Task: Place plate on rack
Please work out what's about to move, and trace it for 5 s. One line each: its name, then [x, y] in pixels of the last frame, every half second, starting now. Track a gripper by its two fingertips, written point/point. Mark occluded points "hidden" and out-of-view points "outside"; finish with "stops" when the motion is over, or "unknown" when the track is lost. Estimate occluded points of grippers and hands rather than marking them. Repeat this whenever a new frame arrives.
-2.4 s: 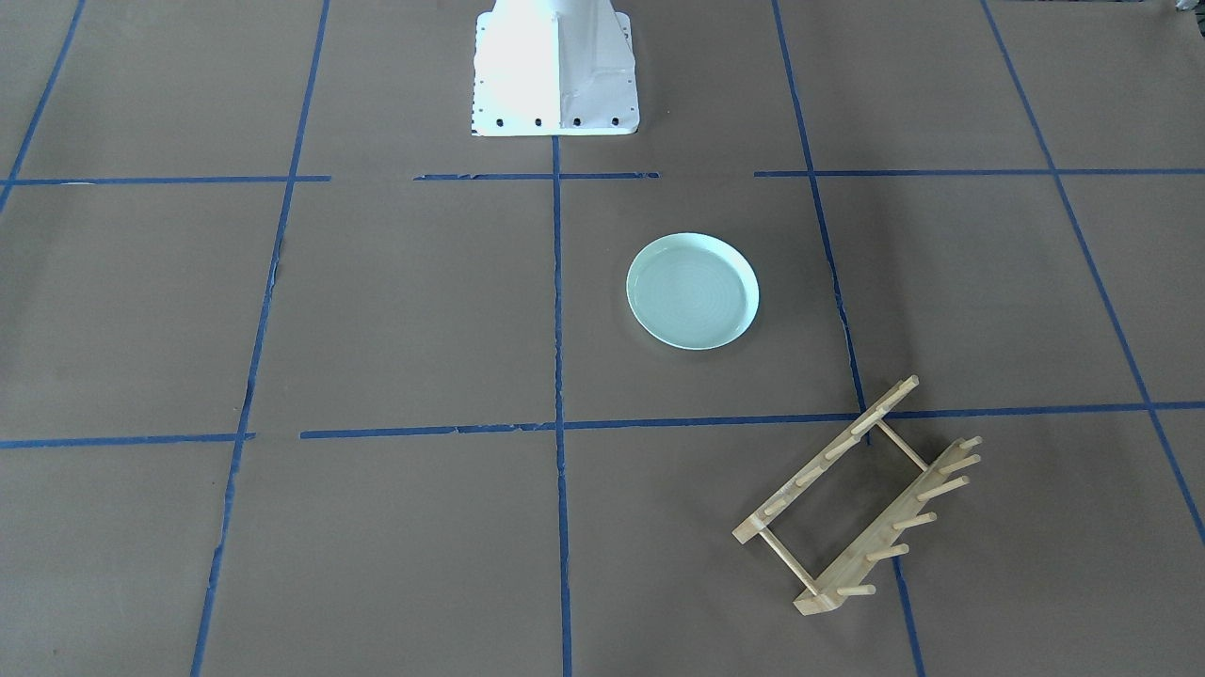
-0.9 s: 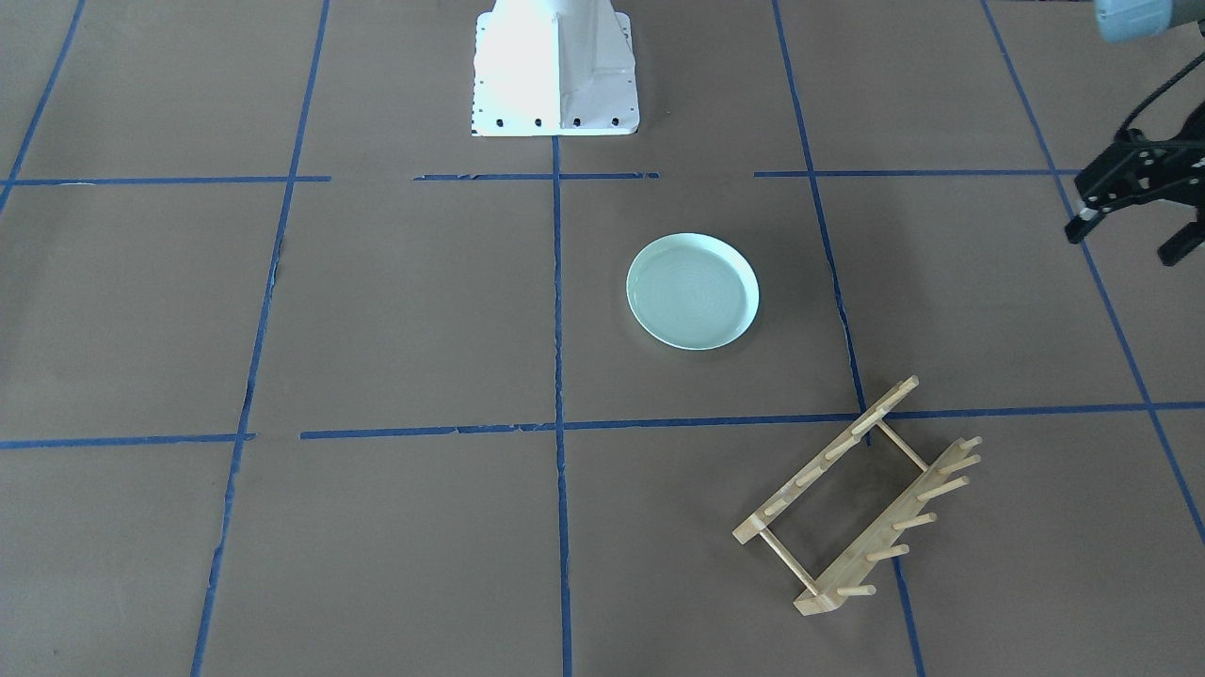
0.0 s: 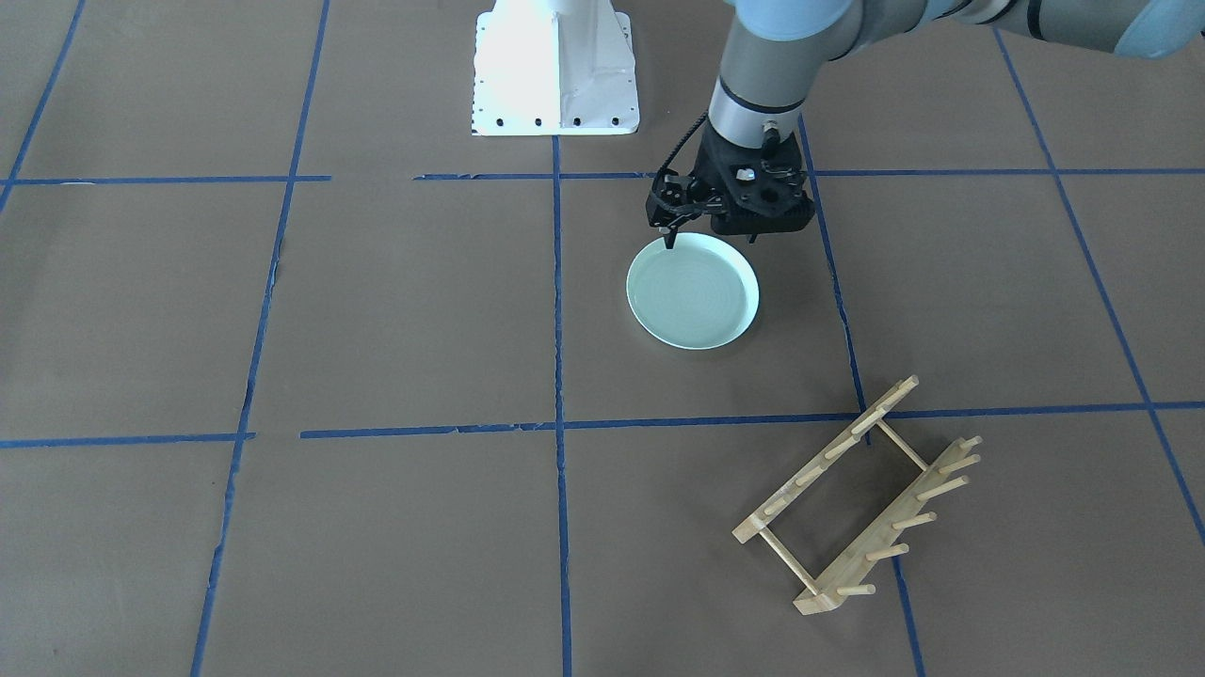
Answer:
pale green plate: [693, 292] [693, 292] [693, 292] [693, 292] [693, 292] [697, 291] [726, 288] [755, 284] [810, 279] [895, 271] [901, 270]
robot's left gripper: [751, 242]/[676, 245] [680, 267]/[615, 277] [665, 274]/[604, 284] [662, 282]/[605, 291] [660, 288]/[608, 295] [650, 293]/[616, 297] [634, 294]/[630, 294] [661, 281]/[659, 282] [754, 267]/[751, 267] [837, 247]/[835, 247] [868, 217]/[866, 216]

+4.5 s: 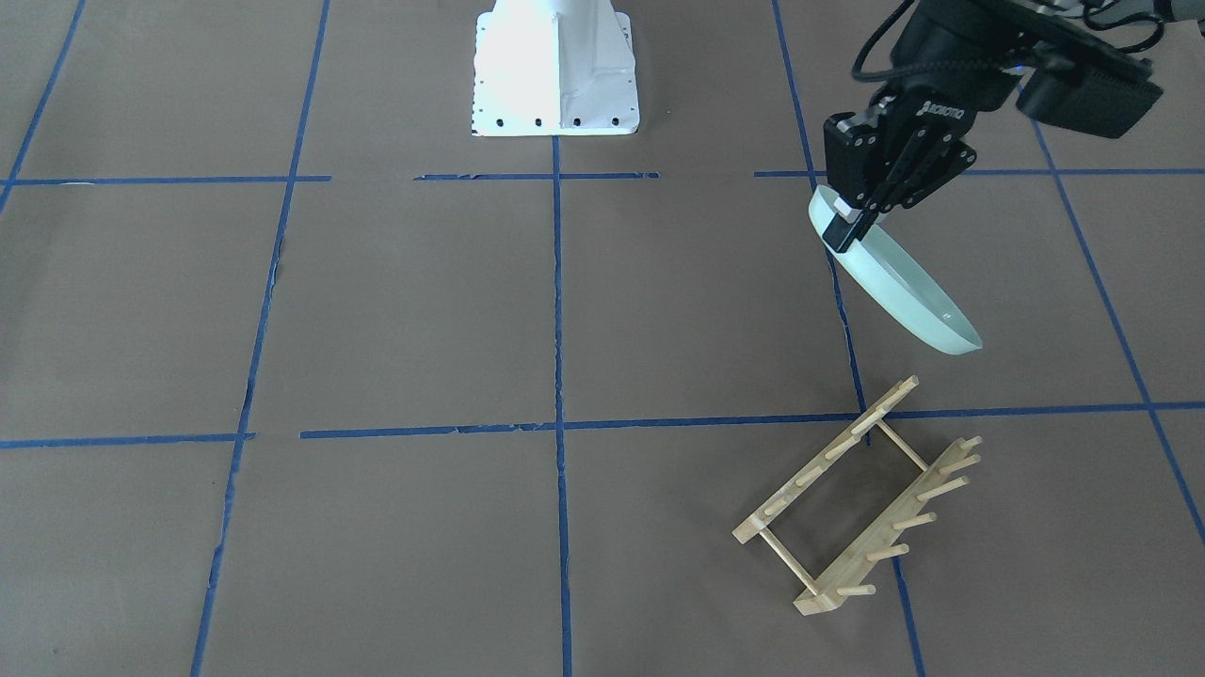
pale green plate: [894, 271] [900, 270] [915, 298] [926, 375] [894, 454] [889, 476] [886, 494] [879, 509] [870, 521] [861, 525] [851, 528]
robot's left gripper: [833, 249]/[831, 249] [867, 218]/[865, 218] [905, 239]/[904, 237] [963, 332]/[964, 330] [916, 416]/[916, 415] [898, 446]/[898, 445] [903, 466]/[903, 466] [899, 497]/[900, 496] [881, 502]/[881, 501] [873, 504]/[873, 501] [883, 498]/[874, 487]

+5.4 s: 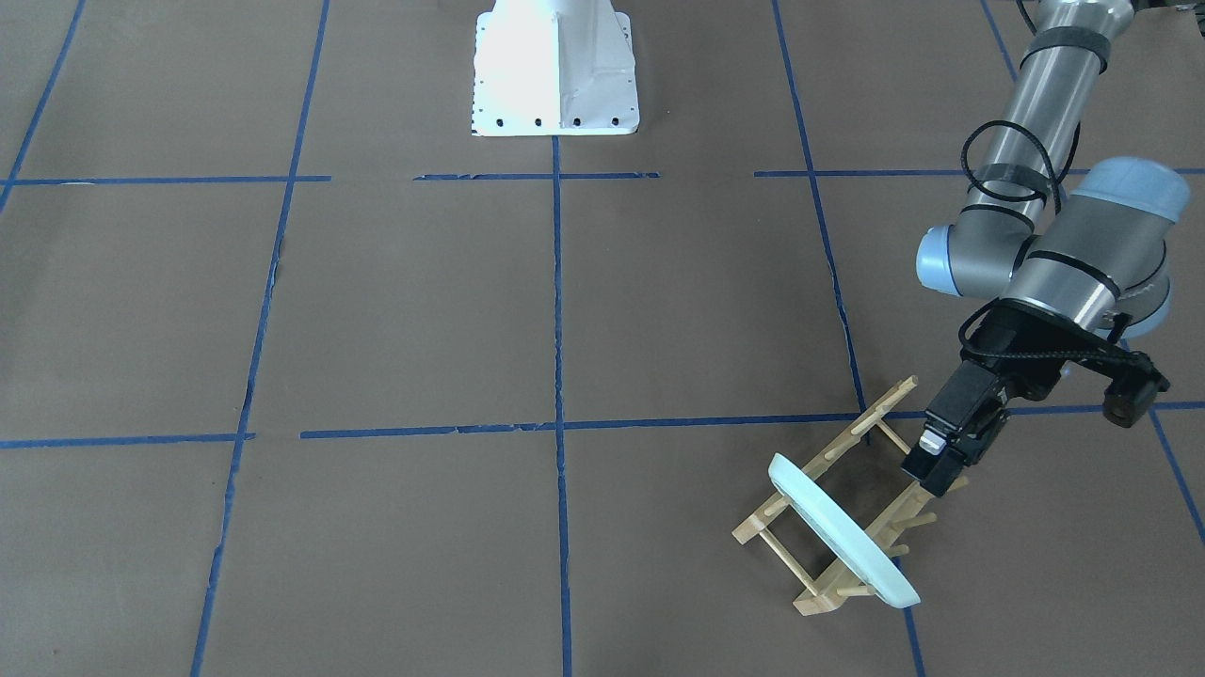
robot's left gripper: [925, 495]/[907, 479] [1032, 455]/[984, 435] [1169, 391]/[1098, 363] outside outside outside outside outside stops

